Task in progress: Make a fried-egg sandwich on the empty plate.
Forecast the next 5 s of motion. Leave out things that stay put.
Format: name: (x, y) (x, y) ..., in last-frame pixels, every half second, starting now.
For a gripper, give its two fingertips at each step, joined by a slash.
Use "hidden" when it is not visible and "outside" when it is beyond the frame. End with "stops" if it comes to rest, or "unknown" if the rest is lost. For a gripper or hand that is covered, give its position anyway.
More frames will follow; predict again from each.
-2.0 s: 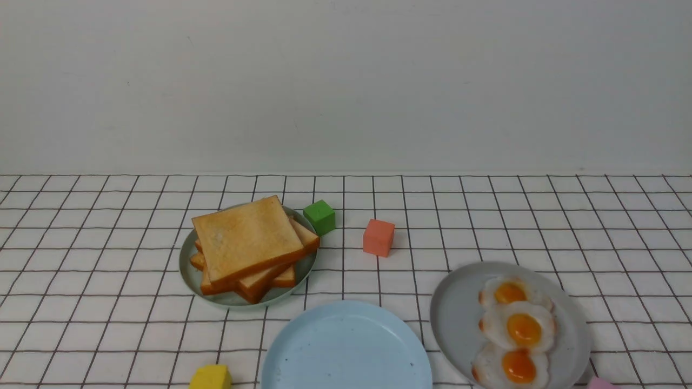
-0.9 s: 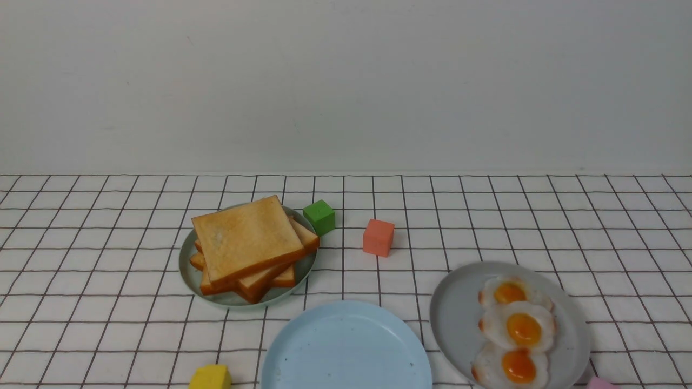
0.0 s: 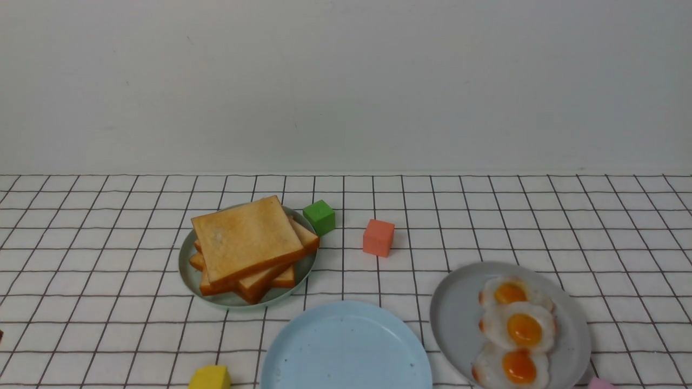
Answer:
slice of toast: (248, 241) (248, 241) (248, 241) (248, 241) (248, 241) (248, 240) (250, 238) (280, 269) (316, 309) (353, 348) (350, 351)
robot's left gripper: outside outside (28, 229)/(57, 215) (165, 232)/(185, 223) (175, 211)/(195, 193) (197, 228)/(216, 207) (209, 218)/(210, 216) (237, 179)/(239, 178) (316, 293)/(317, 293) (319, 303)/(321, 303) (321, 306)/(324, 306)
robot's right gripper: outside outside outside (628, 290)/(651, 289) (603, 342)/(622, 334) (599, 351)/(617, 343) (599, 351)/(617, 343) (599, 351)/(617, 343) (594, 358)/(612, 349) stops

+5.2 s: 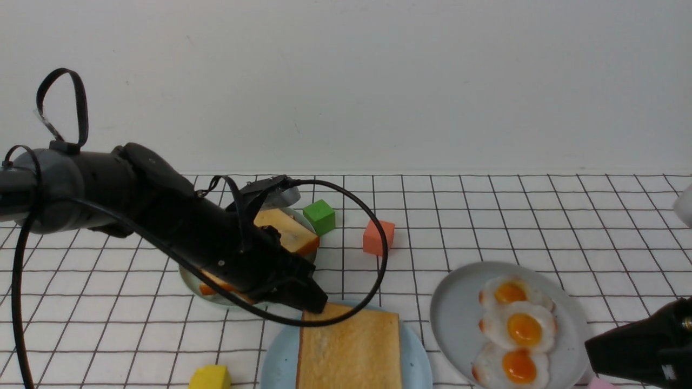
robot's left gripper: (316, 305)/(322, 305) (266, 289)/(301, 295) (183, 221)/(221, 229) (144, 272)/(144, 272) (206, 306)/(206, 306) (212, 306)/(212, 306) (218, 304)/(218, 304) (221, 311)/(221, 311) (226, 318)/(226, 318) (229, 321)/(229, 321) (230, 324)/(230, 324)
robot's right gripper: (592, 356)/(610, 347) (591, 353)/(609, 344) (590, 322)/(610, 316) (616, 340)/(642, 342) (602, 336)/(628, 339) (600, 331)/(625, 333) (571, 309)/(598, 316) (540, 296)/(564, 305) (539, 307)/(562, 319) (533, 319)/(548, 329) (552, 313)/(557, 317)

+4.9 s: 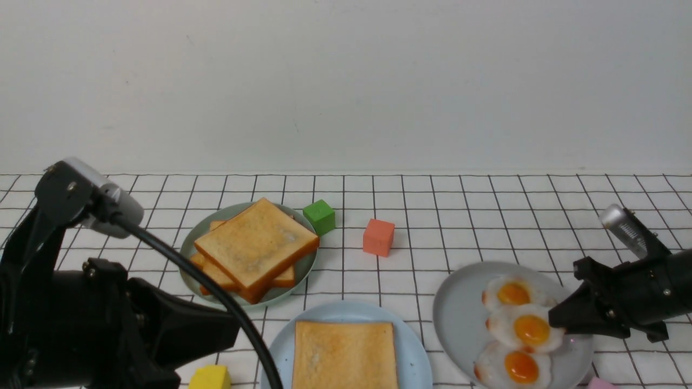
slice of toast: (256, 246) (256, 246) (256, 246) (256, 246) (257, 246) (258, 246) (259, 245) (271, 262) (335, 344) (343, 351) (337, 360)
fried egg: (526, 328) (439, 295) (352, 359) (354, 360) (354, 360) (354, 360) (354, 360) (354, 360) hidden hidden hidden
robot's left gripper: (230, 327)/(230, 327) (230, 300)/(231, 301) (232, 310)/(233, 310) (217, 245)/(219, 245) (177, 242)/(184, 234) (187, 246)/(204, 227) (202, 244)/(207, 239) (211, 213)/(212, 212) (296, 286)/(296, 286) (299, 310)/(300, 310) (278, 309)/(300, 307)
robot's right gripper: (550, 320)/(557, 325) (472, 276)/(476, 280) (363, 330)/(385, 337) (468, 265)/(508, 257) (473, 312)/(514, 276) (473, 311)/(515, 276) (474, 306)/(516, 271) (474, 307)/(517, 274) (478, 313)/(521, 281) (483, 322)/(527, 291) (505, 314)/(530, 298)

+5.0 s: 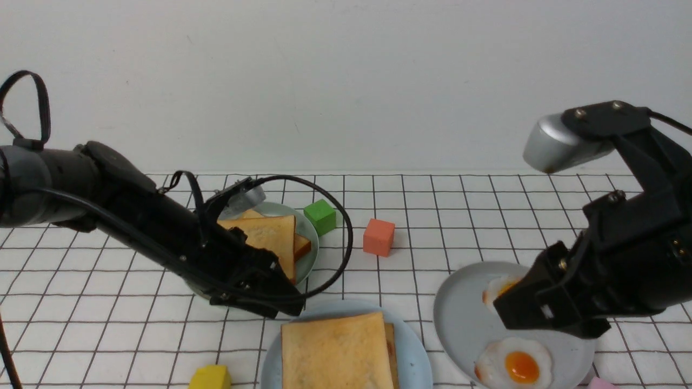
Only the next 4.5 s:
robot's left gripper: (279, 310)/(300, 308) (219, 252)/(250, 249) outside outside outside outside stops
robot's right gripper: (504, 314)/(530, 297) (594, 352)/(594, 352) outside outside outside outside (691, 341)/outside outside outside outside

